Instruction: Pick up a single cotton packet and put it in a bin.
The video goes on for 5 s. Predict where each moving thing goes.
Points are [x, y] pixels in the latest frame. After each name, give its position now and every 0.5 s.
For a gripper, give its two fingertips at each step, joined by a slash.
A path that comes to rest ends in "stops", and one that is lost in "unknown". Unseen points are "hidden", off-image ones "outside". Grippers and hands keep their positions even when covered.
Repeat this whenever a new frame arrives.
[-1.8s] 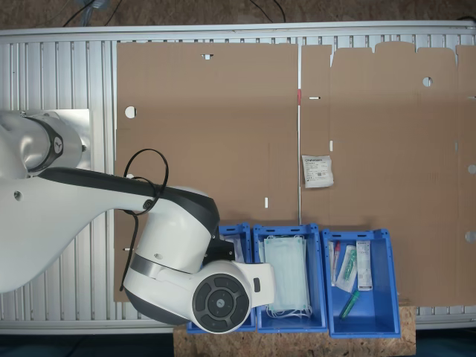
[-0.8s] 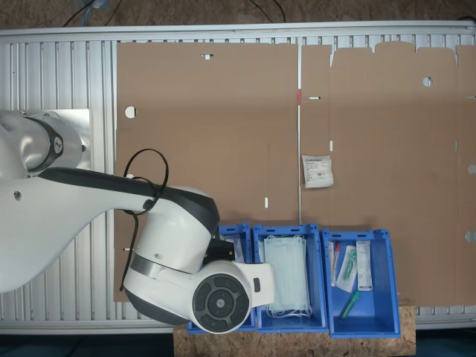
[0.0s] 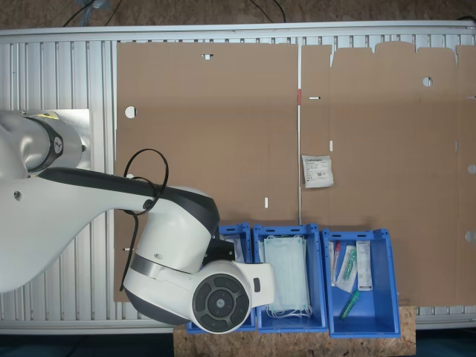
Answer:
gripper: [241, 276]/[203, 280] [241, 276]/[203, 280] [241, 276]/[203, 280] [241, 276]/[203, 280] [241, 276]/[203, 280] [241, 276]/[203, 280] [241, 276]/[203, 280] [241, 275]/[203, 279] [251, 259]/[214, 265] [263, 233]/[226, 242] [271, 213]/[234, 222]

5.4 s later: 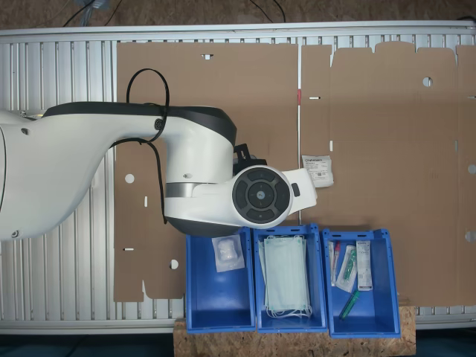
gripper: [279, 198]/[242, 208] [286, 183]/[248, 193] [297, 173]/[258, 184] [302, 162]/[263, 173] [304, 155]/[265, 166] [307, 152]/[267, 163] [308, 158]/[268, 168] [323, 169]/[282, 176] [313, 177]/[275, 179] [314, 181]/[278, 182] [328, 172]/[294, 174]

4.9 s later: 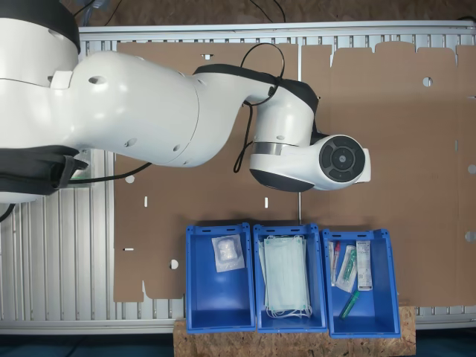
gripper: [326, 174]/[292, 176] [338, 163]/[305, 166] [335, 163]/[303, 166] [336, 164]/[304, 167] [338, 168]/[306, 170] [341, 175]/[308, 176] [345, 180]/[312, 181] [341, 182]/[309, 183] [338, 183]/[307, 183] stops

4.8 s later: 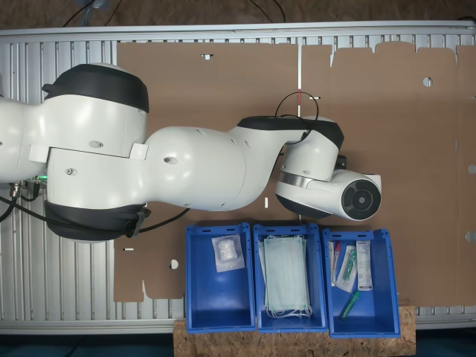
gripper: [337, 184]/[306, 184] [337, 184]/[305, 184] [331, 184]/[310, 184] [325, 184]/[318, 184] [325, 184]/[318, 184] [322, 183]/[316, 183] [318, 181]/[311, 182] [296, 189]/[288, 190] [266, 231]/[257, 232] [231, 285]/[223, 284] [222, 294]/[214, 293]

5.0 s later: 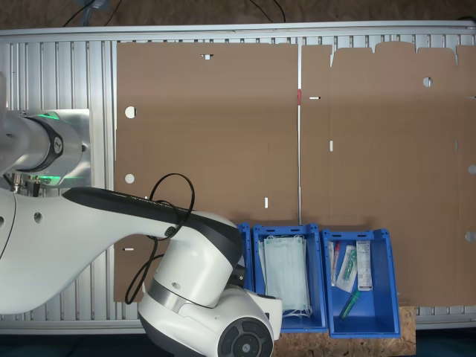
gripper: [222, 294]/[214, 293] [222, 294]/[214, 293] [222, 293]/[214, 293] [230, 293]/[206, 294] [237, 293]/[199, 294] stops

